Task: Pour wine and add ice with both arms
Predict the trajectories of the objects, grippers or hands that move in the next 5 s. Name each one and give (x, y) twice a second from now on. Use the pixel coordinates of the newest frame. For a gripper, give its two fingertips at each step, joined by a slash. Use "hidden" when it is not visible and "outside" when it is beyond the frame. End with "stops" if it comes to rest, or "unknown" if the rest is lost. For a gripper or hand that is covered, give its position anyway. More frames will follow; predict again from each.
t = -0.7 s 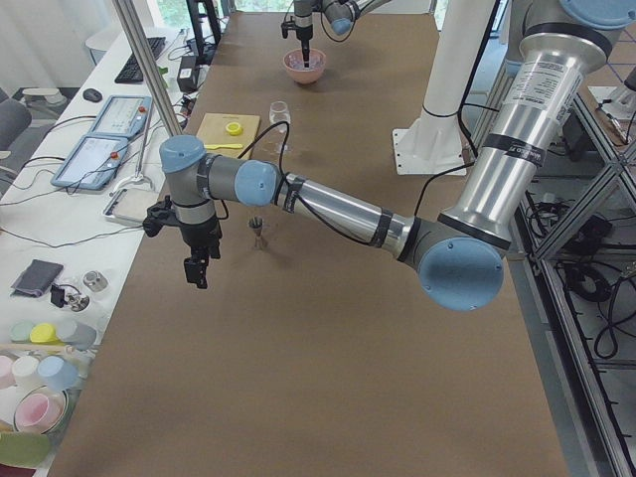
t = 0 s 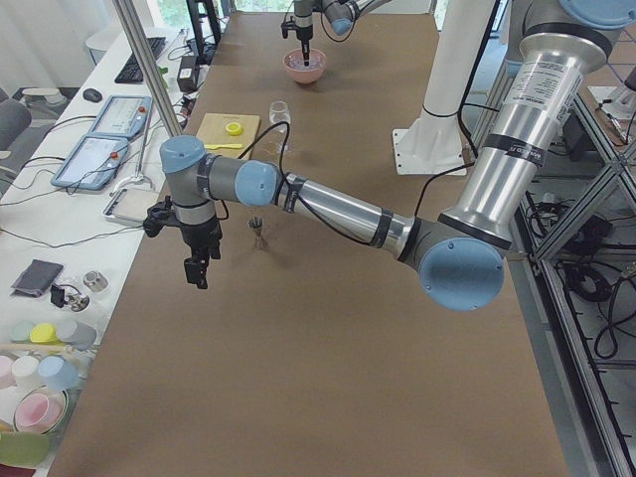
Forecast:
clear ice cube: (306, 66) (299, 67) (292, 68) (285, 73) (283, 86) (280, 99) (280, 109) (280, 118) (280, 126) stops
robot's left gripper: (204, 288)/(216, 260) (205, 289)/(217, 262) (206, 292)/(218, 264) (207, 294)/(219, 267) (207, 298)/(219, 270) (207, 299)/(218, 271) (207, 300)/(218, 272) (207, 312)/(220, 282) (211, 336)/(226, 304) (215, 332)/(227, 297) (226, 342)/(236, 305)
robot's right gripper: (307, 67)/(307, 64) (302, 54)/(302, 51) (289, 50)/(289, 49) (286, 77)/(287, 76) (283, 97)/(283, 96) (280, 103)/(281, 102) (279, 103)/(281, 100) (274, 81)/(275, 77) (269, 43)/(271, 41) (274, 27)/(274, 17) (289, 16)/(290, 7)

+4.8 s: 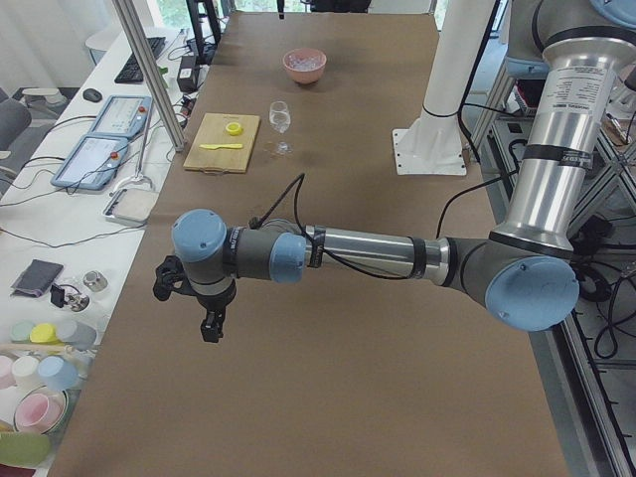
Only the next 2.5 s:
robot's left gripper: (218, 334)/(229, 298) (236, 350)/(244, 313) (228, 352)/(238, 315) stops
robot's right gripper: (282, 21)/(283, 10) (298, 11)/(300, 2) (306, 9)/(310, 2) stops

